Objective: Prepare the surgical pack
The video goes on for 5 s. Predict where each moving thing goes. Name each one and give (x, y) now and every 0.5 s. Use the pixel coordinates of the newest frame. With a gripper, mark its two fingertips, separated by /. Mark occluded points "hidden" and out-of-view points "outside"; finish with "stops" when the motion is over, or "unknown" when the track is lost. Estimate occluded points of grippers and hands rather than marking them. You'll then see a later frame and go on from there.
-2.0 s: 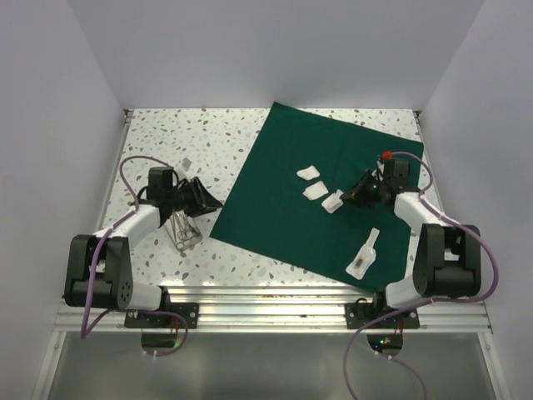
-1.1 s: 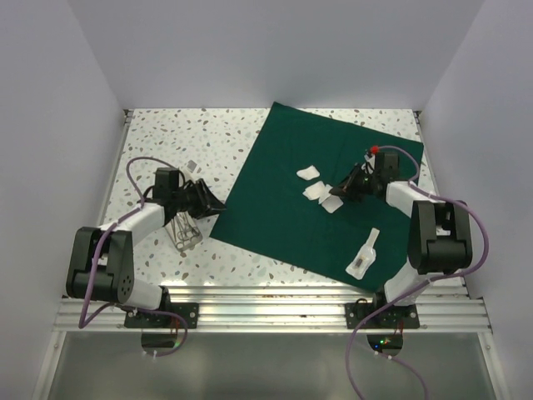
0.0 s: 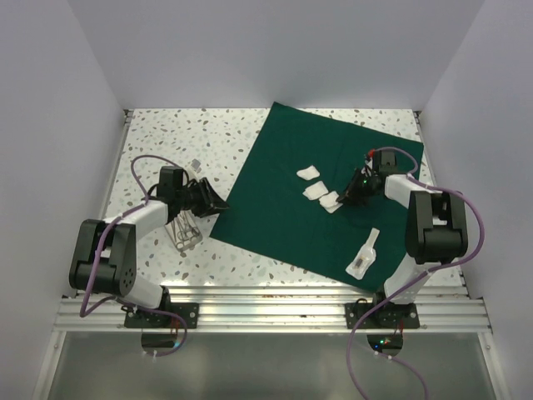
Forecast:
white gauze pad: (329, 200) (330, 201) (330, 202) (330, 201) (329, 201) (299, 214) (285, 243) (282, 249) (254, 225) (195, 205) (178, 209)
white gauze pad: (332, 203) (332, 203) (332, 203) (332, 203) (330, 202) (300, 216) (285, 244) (282, 250) (255, 226) (195, 205) (178, 210)
robot's left gripper: (223, 209)/(229, 206) (223, 210)/(229, 207) (224, 211)/(229, 207) (224, 210)/(230, 207) (227, 211)/(237, 206) (247, 222)/(254, 227) (264, 235)/(266, 250) (279, 247)/(280, 263) (273, 235)/(273, 235) (196, 202)/(196, 202) (185, 212)/(185, 212)
robot's right gripper: (338, 200)/(338, 200) (339, 202)/(339, 202) (338, 202)/(343, 206) (334, 199)/(339, 203) (336, 200)/(336, 200) (303, 209)/(303, 209) (288, 238)/(288, 238) (284, 247)/(284, 247) (279, 231)/(294, 222) (294, 222)/(319, 215) (289, 225)/(311, 217)

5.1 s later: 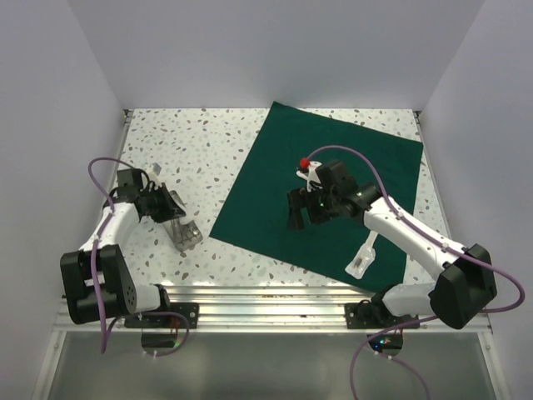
white gauze pad: (177, 211) (186, 222) (187, 227) stops
white gauze pad: (177, 212) (186, 223) (187, 228) stops
white gauze pad: hidden hidden hidden hidden (316, 191) (313, 189) (311, 185) (312, 182) (311, 170) (290, 156) (296, 159)
robot's left gripper: (184, 213)/(184, 213) (186, 221)/(186, 221) (186, 226)/(186, 226) (173, 225)/(185, 218) (169, 203)/(181, 198) (200, 207)/(210, 204) (202, 206)/(212, 203) (203, 207)/(213, 203) stops
robot's right gripper: (289, 225)/(311, 217) (289, 224)/(312, 216) (289, 225)/(311, 216) (288, 221)/(311, 215) (310, 196)/(328, 203) (314, 189)/(323, 194) (318, 186)/(321, 188) (320, 183)/(320, 183) (318, 163)/(318, 163) (295, 149)/(295, 149) (302, 152)/(302, 152)

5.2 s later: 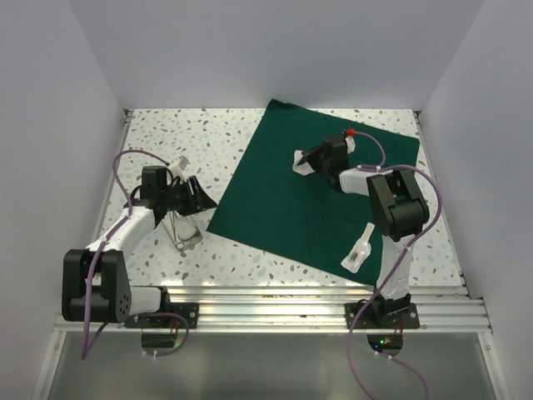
robot's right gripper: (304, 153)/(304, 153) (309, 163)/(309, 163) (309, 169)/(309, 169) (299, 158)/(299, 158) (301, 148)/(301, 148) (306, 164)/(306, 164) (310, 169)/(310, 169) (308, 169)/(314, 176) (313, 165)/(319, 171) (304, 168)/(309, 174) (304, 169)/(310, 175)

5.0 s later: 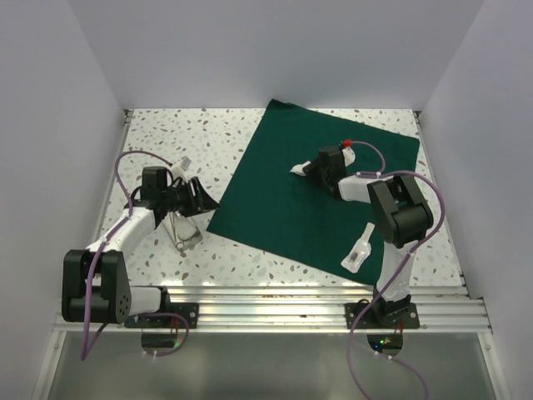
white gauze pad: (301, 169) (302, 168) (302, 169) (301, 169) (302, 168) (303, 167) (301, 162) (298, 153) (292, 151) (291, 155) (296, 160)
robot's right gripper: (304, 169)/(310, 175) (306, 172)/(310, 176) (309, 173)/(311, 175) (310, 171)/(310, 171) (312, 168)/(312, 168) (313, 168)/(313, 168) (309, 158)/(309, 158) (303, 142)/(303, 142) (294, 143)/(294, 143) (302, 163)/(302, 163) (305, 158)/(305, 158)

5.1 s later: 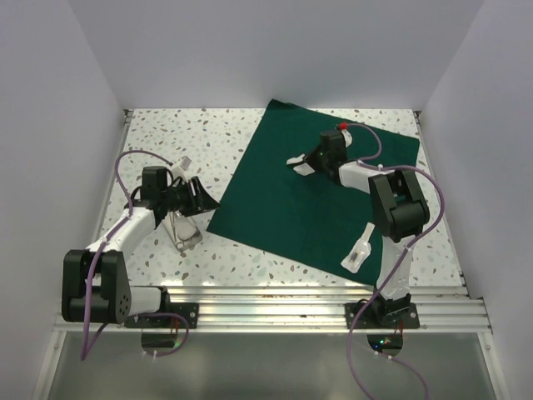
white gauze pad: (297, 160) (300, 165) (303, 166) (303, 167) (303, 167) (303, 167) (302, 166) (291, 171) (280, 194) (273, 216) (270, 221)
white gauze pad: (305, 168) (305, 168) (305, 168) (305, 168) (305, 168) (305, 168) (303, 168) (292, 173) (281, 195) (274, 218) (271, 223)
robot's left gripper: (211, 208)/(219, 205) (212, 208)/(220, 206) (212, 208)/(220, 205) (212, 208)/(220, 205) (212, 210)/(220, 207) (212, 210)/(220, 207) (212, 210)/(220, 207) (228, 206)/(238, 205) (248, 206)/(254, 217) (262, 215)/(268, 230) (273, 219)/(273, 221)
robot's right gripper: (305, 158)/(305, 158) (311, 166)/(311, 166) (313, 167)/(313, 167) (315, 169)/(316, 170) (309, 168)/(316, 174) (307, 167)/(312, 173) (308, 167)/(310, 169) (299, 164)/(299, 164) (281, 197)/(281, 197) (278, 209)/(278, 209) (274, 216)/(274, 216)

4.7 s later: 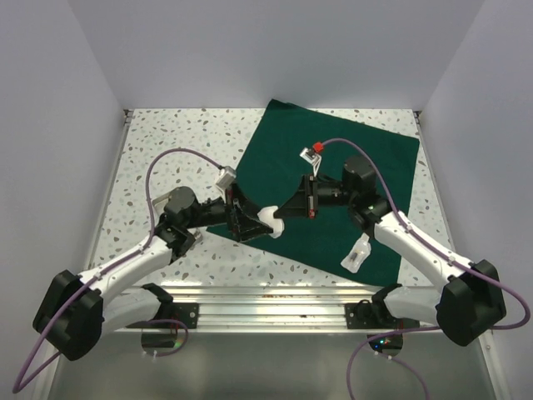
white gauze pad: (271, 220) (245, 218) (194, 211) (189, 231) (186, 228) stops
white gauze pad: (272, 222) (245, 219) (194, 212) (189, 232) (186, 229) stops
robot's left gripper: (269, 213)/(273, 228) (268, 213)/(268, 213) (205, 205)/(205, 205) (191, 229)/(191, 229) (189, 225)/(189, 225) (184, 227)/(184, 227) (171, 218)/(183, 214) (180, 228)/(184, 226) (179, 213)/(185, 210) (190, 211)/(197, 209) (206, 206)/(215, 203)
robot's right gripper: (274, 215)/(274, 215) (272, 206)/(281, 204) (299, 205)/(319, 209) (305, 212)/(327, 217) (304, 213)/(326, 219) (304, 214)/(326, 221) (307, 214)/(330, 220) (343, 226)/(362, 235) (356, 240)/(377, 249) (362, 242)/(373, 247) (365, 247)/(365, 247)

